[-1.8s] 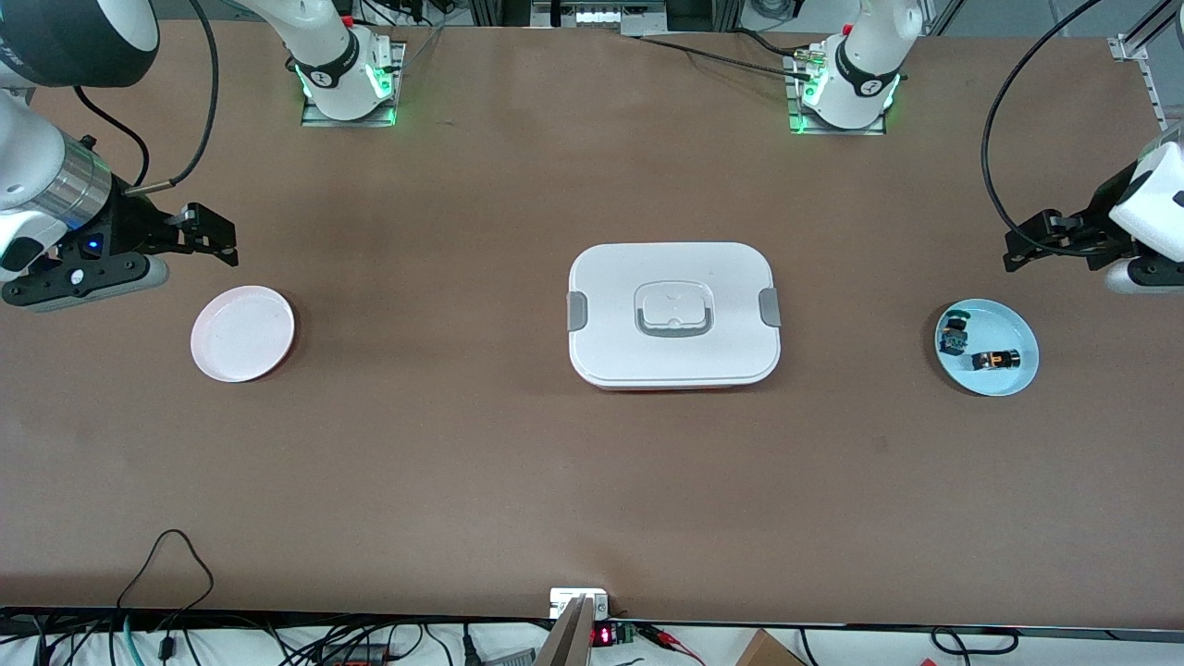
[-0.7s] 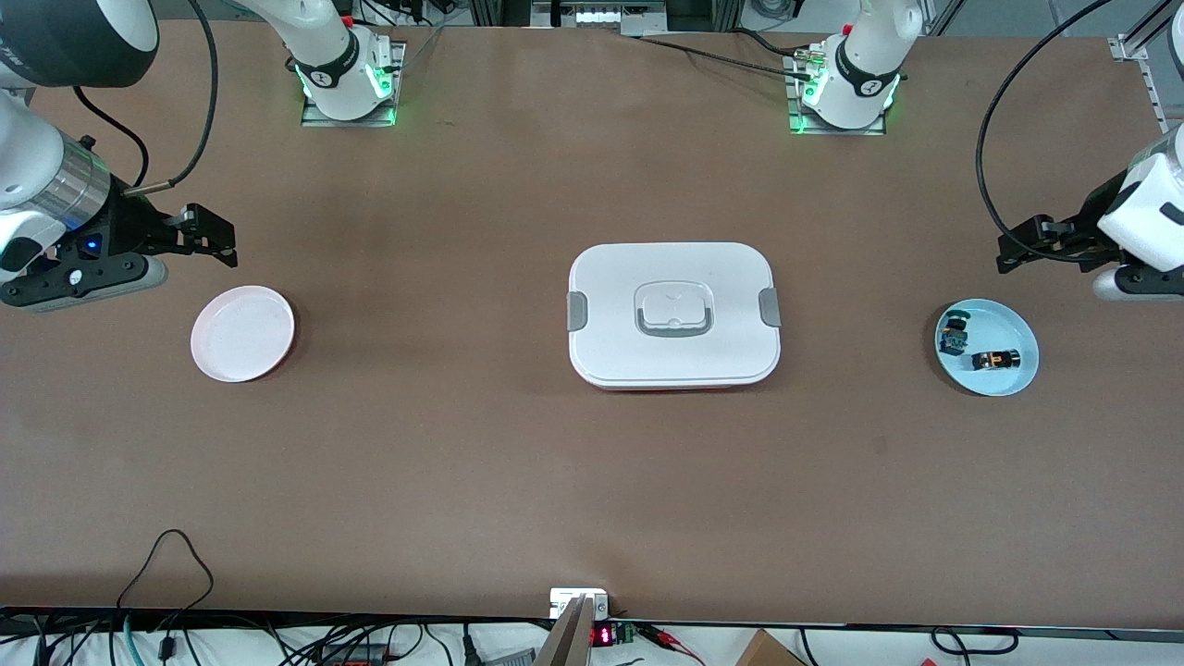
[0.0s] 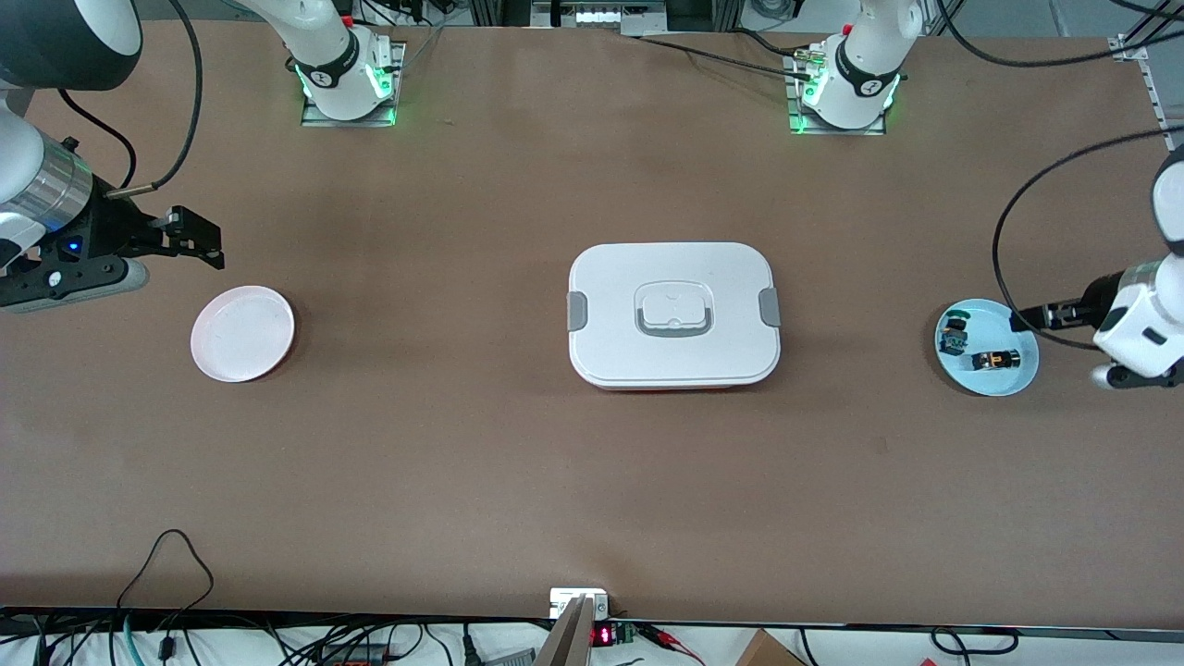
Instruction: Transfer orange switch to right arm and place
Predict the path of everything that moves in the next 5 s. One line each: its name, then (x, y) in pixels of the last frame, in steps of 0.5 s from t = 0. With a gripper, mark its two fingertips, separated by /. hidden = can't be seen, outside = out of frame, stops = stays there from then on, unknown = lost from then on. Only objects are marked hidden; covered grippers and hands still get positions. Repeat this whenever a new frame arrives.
orange and black switch: (997, 359) (997, 359) (997, 359) (997, 359) (997, 359) (997, 359) (997, 361) (995, 364) (995, 363) (976, 357) (873, 336)
robot's left gripper: (1014, 323)/(1079, 316) (995, 348)/(1055, 342) (998, 360)/(1054, 354) (983, 365)/(1037, 360) (978, 368)/(1029, 364) (975, 365)/(1026, 361) (975, 362)/(1018, 360) (978, 365)/(1016, 363) (999, 365)/(1039, 372) (967, 357)/(1009, 373) (855, 329)/(883, 351)

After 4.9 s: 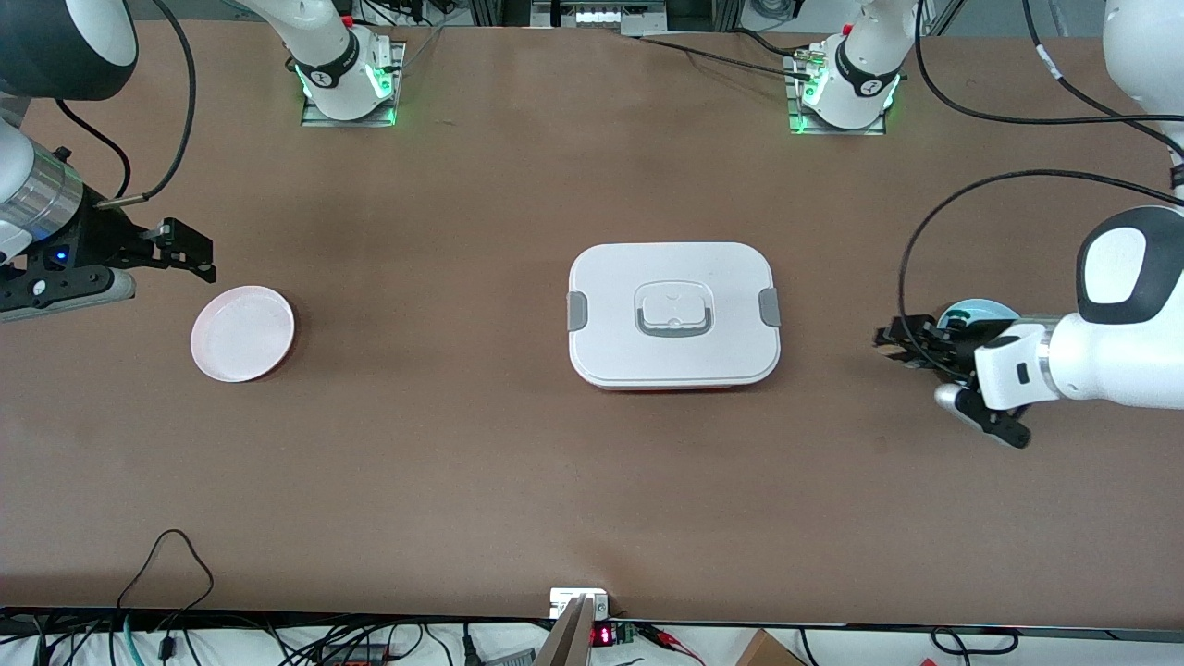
orange and black switch: (890, 339) (785, 323) (690, 310) (641, 308) (639, 308) (632, 305) (627, 303) stops
robot's left gripper: (879, 337)/(910, 358) (772, 290)/(782, 325) (669, 286)/(677, 341) (629, 278)/(632, 335) (630, 278)/(632, 336) (619, 273)/(621, 332) (618, 273)/(621, 332) (618, 272)/(620, 331) (617, 271)/(620, 330) (616, 271)/(619, 330) (627, 261)/(630, 340)
robot's right gripper: (137, 290)/(211, 277) (137, 290)/(211, 277) (178, 282)/(245, 263) (361, 264)/(385, 234) (515, 302)/(511, 290) (609, 294)/(599, 294) (632, 293)/(619, 298) (641, 293)/(631, 299) (646, 294)/(639, 299) stops

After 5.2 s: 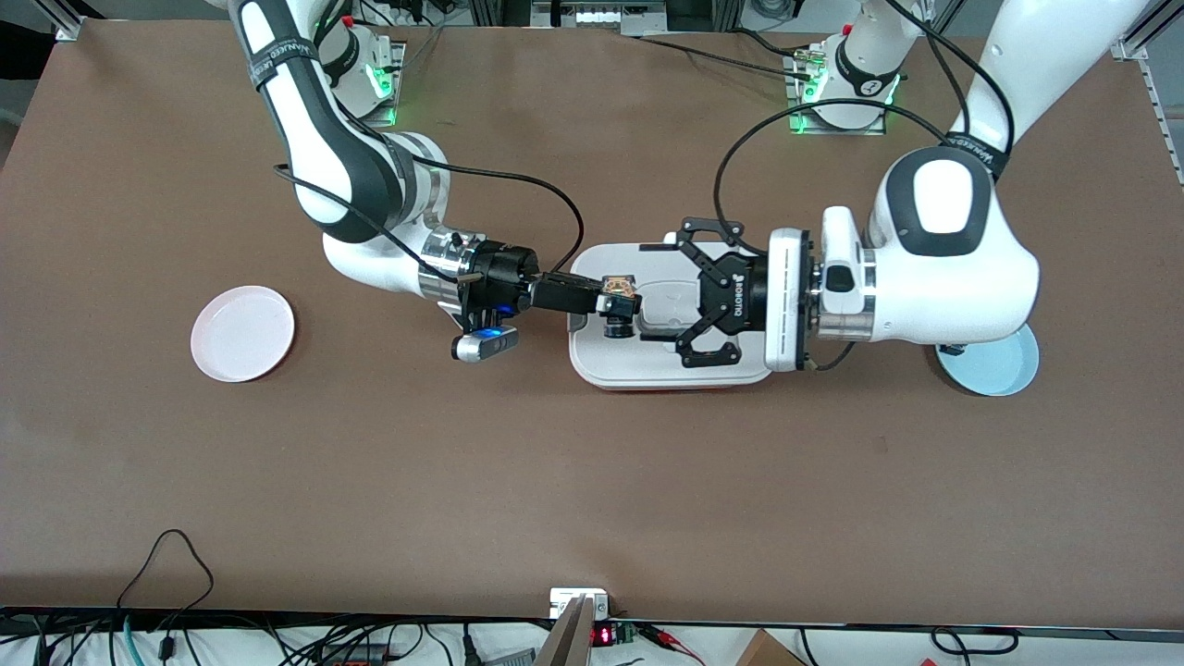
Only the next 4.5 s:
orange and black switch: (618, 305) (560, 316) (437, 305) (305, 303) (258, 312) (254, 323) (251, 332) stops
robot's left gripper: (641, 251)/(641, 332) (721, 216)/(715, 292) (796, 242)/(813, 298) (865, 264)/(913, 303) (924, 253)/(997, 277) (969, 248)/(1044, 259) (969, 234)/(1045, 242) (976, 227)/(1053, 233) (966, 230)/(1041, 235) (966, 233)/(1041, 238)
robot's right gripper: (640, 303)/(636, 306) (590, 319)/(589, 321) (465, 299)/(470, 296) (294, 296)/(308, 292) (233, 325)/(252, 322) (238, 330)/(256, 328) (245, 336)/(262, 334) (216, 339)/(258, 334) (211, 322)/(268, 312) (176, 249)/(244, 237)

